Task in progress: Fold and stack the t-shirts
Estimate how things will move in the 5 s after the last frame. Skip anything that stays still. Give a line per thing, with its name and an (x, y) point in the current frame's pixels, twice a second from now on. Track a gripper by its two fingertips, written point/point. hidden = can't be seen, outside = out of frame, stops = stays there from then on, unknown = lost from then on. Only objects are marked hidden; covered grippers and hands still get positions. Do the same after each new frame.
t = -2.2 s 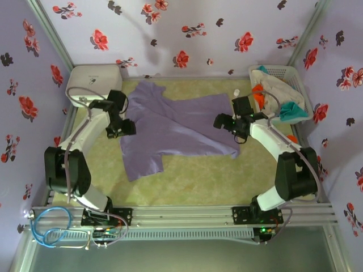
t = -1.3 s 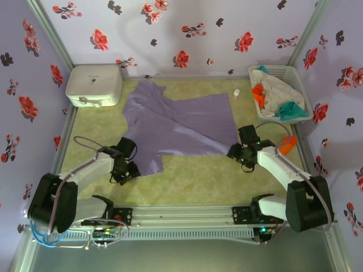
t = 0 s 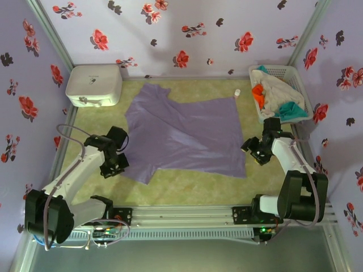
purple t-shirt: (177, 135) (177, 136) (177, 136) (177, 136) (177, 136) (178, 136) (180, 136) (180, 136) (180, 134) (180, 119) (179, 106)
robot's left gripper: (119, 172)/(119, 172) (114, 182)/(122, 179) (113, 186)/(124, 182) (114, 184)/(124, 179) (115, 181)/(129, 175) (116, 182)/(128, 177) (123, 185)/(134, 180) (130, 183)/(135, 181) (132, 168)/(132, 168) (127, 128)/(127, 128) (116, 84)/(116, 84)
robot's right gripper: (244, 150)/(254, 159) (237, 154)/(250, 165) (239, 162)/(251, 172) (238, 171)/(245, 178) (239, 173)/(240, 174) (248, 167)/(248, 167) (249, 166)/(249, 166) (249, 166)/(249, 166) (248, 160)/(248, 160) (250, 127)/(250, 127) (258, 92)/(258, 92)

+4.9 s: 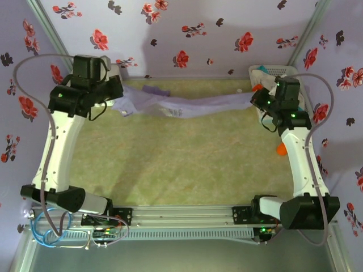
purple t-shirt: (179, 104) (179, 117) (179, 131) (178, 144) (175, 150) (175, 148) (175, 152) (176, 155) stops
robot's left gripper: (119, 87)/(119, 87) (99, 82)/(99, 82) (77, 77)/(77, 77) (110, 88)/(110, 88) (129, 98)/(129, 98) (130, 95)/(130, 95) (129, 113)/(129, 113) (128, 123)/(128, 123) (128, 138)/(128, 138) (126, 147)/(127, 145) (123, 144)/(131, 141)
robot's right gripper: (256, 95)/(256, 95) (269, 85)/(269, 85) (288, 85)/(288, 85) (258, 97)/(258, 97) (237, 111)/(237, 111) (238, 109)/(238, 109) (237, 122)/(237, 122) (239, 126)/(239, 126) (239, 129)/(239, 129) (239, 131)/(241, 133) (232, 128)/(242, 134)

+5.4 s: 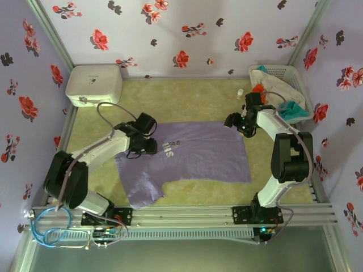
robot's left gripper: (145, 150)/(153, 150) (148, 152)/(152, 153) (150, 151)/(150, 151) (157, 154)/(157, 154) (144, 151)/(152, 151) (125, 161)/(134, 158) (130, 156)/(136, 154) (131, 158)/(131, 158) (123, 162)/(131, 158) (125, 132)/(133, 129) (130, 136)/(136, 133)
robot's right gripper: (227, 126)/(239, 132) (227, 126)/(239, 132) (227, 126)/(239, 133) (227, 127)/(239, 133) (227, 127)/(239, 133) (227, 127)/(238, 133) (227, 128)/(238, 135) (227, 129)/(238, 136) (227, 130)/(238, 136) (222, 125)/(233, 131) (219, 127)/(229, 132)

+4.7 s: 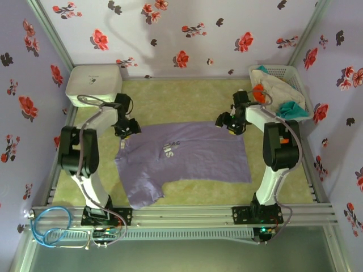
purple t-shirt: (177, 156) (178, 151) (179, 146) (180, 141) (180, 141) (180, 141) (180, 141) (180, 141) (181, 141) stops
robot's left gripper: (130, 136)/(137, 133) (130, 130)/(136, 128) (130, 119)/(137, 117) (126, 118)/(134, 115) (128, 156)/(136, 152) (132, 184)/(140, 180) (134, 189)/(141, 186) (134, 189)/(139, 187) (138, 186)/(138, 186) (139, 179)/(139, 179) (140, 162)/(140, 162)
robot's right gripper: (219, 126)/(229, 131) (220, 123)/(230, 129) (221, 115)/(231, 121) (223, 115)/(236, 123) (230, 137)/(243, 147) (237, 151)/(249, 160) (239, 155)/(251, 164) (241, 162)/(249, 169) (246, 166)/(249, 169) (247, 162)/(247, 162) (246, 154)/(246, 154)

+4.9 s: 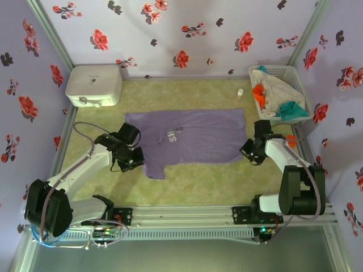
purple t-shirt: (181, 138) (181, 136) (184, 130) stops
robot's left gripper: (140, 165)/(140, 165) (135, 148)/(135, 148) (133, 130)/(133, 130) (135, 123)/(135, 123) (131, 121)/(131, 121) (131, 121)/(131, 121) (131, 122)/(131, 122) (133, 118)/(135, 117) (129, 117)/(137, 112) (143, 140)/(152, 136) (146, 141)/(155, 136)
robot's right gripper: (246, 156)/(246, 156) (243, 146)/(243, 146) (242, 135)/(242, 135) (241, 130)/(241, 130) (240, 130)/(240, 130) (241, 129)/(241, 129) (240, 127)/(244, 133) (234, 121)/(243, 132) (227, 123)/(242, 134) stops

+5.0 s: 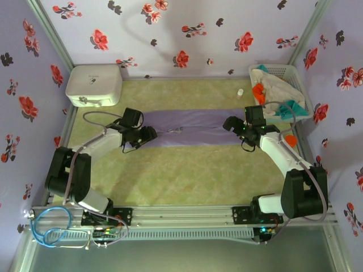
purple t-shirt: (184, 128) (184, 128) (184, 128) (184, 128) (183, 128) (182, 128) (182, 128) (181, 129) (175, 139) stops
robot's left gripper: (146, 141)/(155, 136) (153, 134)/(155, 133) (156, 119)/(156, 119) (146, 122)/(154, 122) (145, 136)/(152, 135) (138, 141)/(144, 138) (140, 139)/(146, 136) (145, 123)/(150, 121) (165, 115)/(170, 114) (153, 111)/(159, 110) (137, 129)/(146, 126)
robot's right gripper: (228, 126)/(243, 136) (228, 126)/(244, 136) (229, 126)/(245, 136) (228, 127)/(244, 137) (225, 127)/(242, 136) (216, 115)/(233, 122) (217, 119)/(227, 123) (208, 140)/(219, 145) (170, 167)/(182, 169) (177, 153)/(194, 154) (171, 120)/(186, 119)

